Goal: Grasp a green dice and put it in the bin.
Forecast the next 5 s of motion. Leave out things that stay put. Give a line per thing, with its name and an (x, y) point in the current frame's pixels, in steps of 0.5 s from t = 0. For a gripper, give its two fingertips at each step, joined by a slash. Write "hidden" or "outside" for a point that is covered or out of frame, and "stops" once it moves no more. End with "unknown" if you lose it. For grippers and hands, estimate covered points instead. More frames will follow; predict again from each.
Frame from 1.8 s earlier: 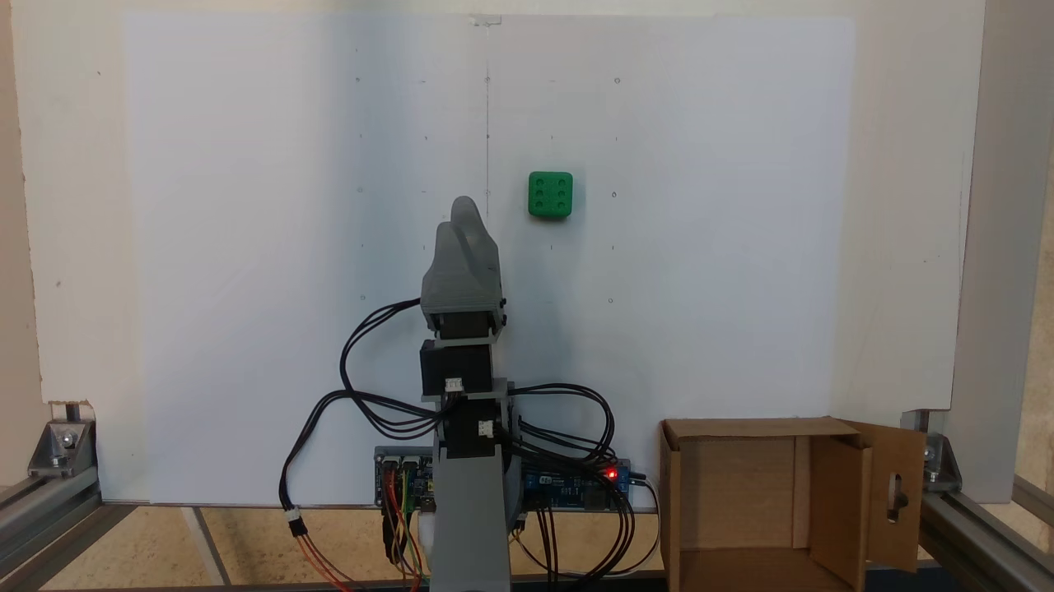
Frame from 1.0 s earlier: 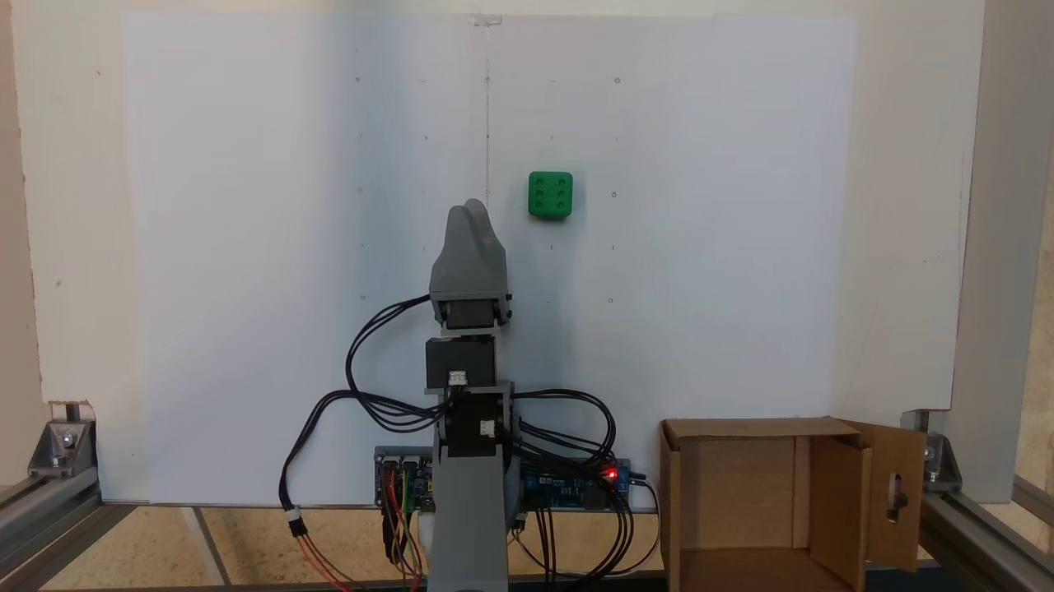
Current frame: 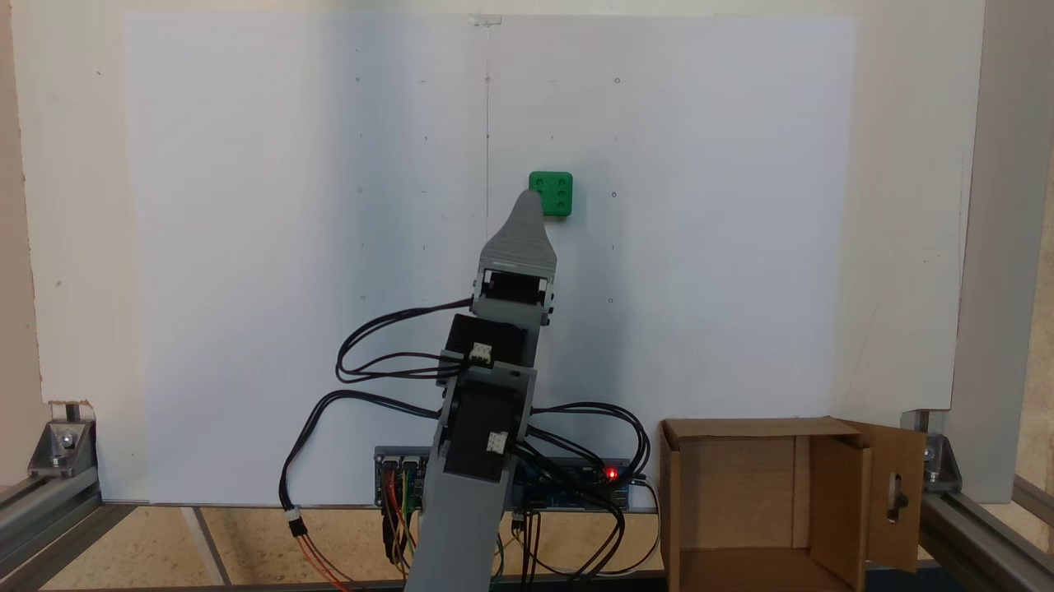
gripper: (532, 189)/(519, 243) (529, 223)/(513, 289) (538, 185)/(531, 255) (544, 162)/(538, 231) (546, 155)/(540, 224) (549, 153)/(543, 220) (550, 155)/(543, 222) (557, 154)/(548, 220) stops

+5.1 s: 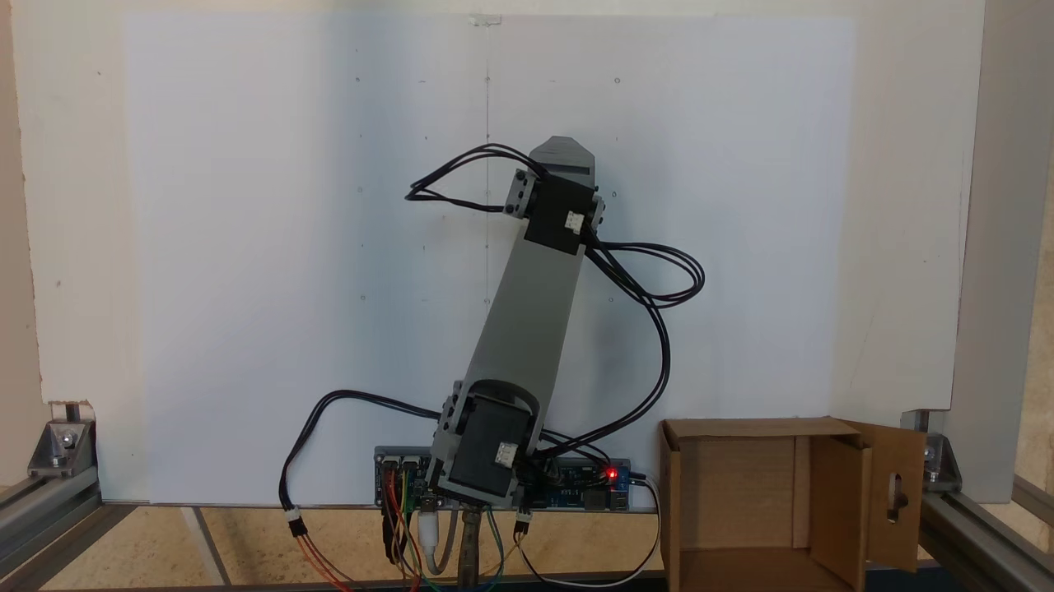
green dice: hidden hidden hidden hidden (659, 308) (770, 499) (761, 505) (751, 511) stops
gripper: (558, 152)/(548, 212) (558, 157)/(549, 209) (558, 172)/(553, 202) (573, 186)/(565, 219) (684, 272)/(659, 299) (818, 508)/(780, 509) (824, 522)/(779, 522) (893, 486)/(810, 483) (764, 165)/(695, 219) (566, 163)/(540, 230) (500, 161)/(494, 212)

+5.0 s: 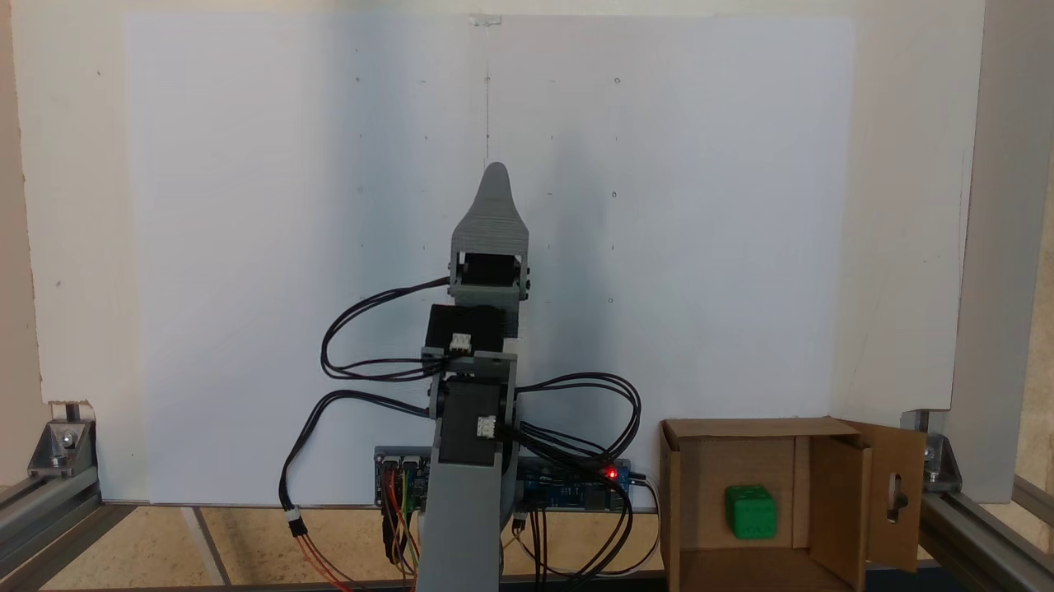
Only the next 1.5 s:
gripper: (500, 161)/(494, 212) (502, 166)/(497, 198) (523, 191)/(518, 199) (516, 227)/(514, 218)

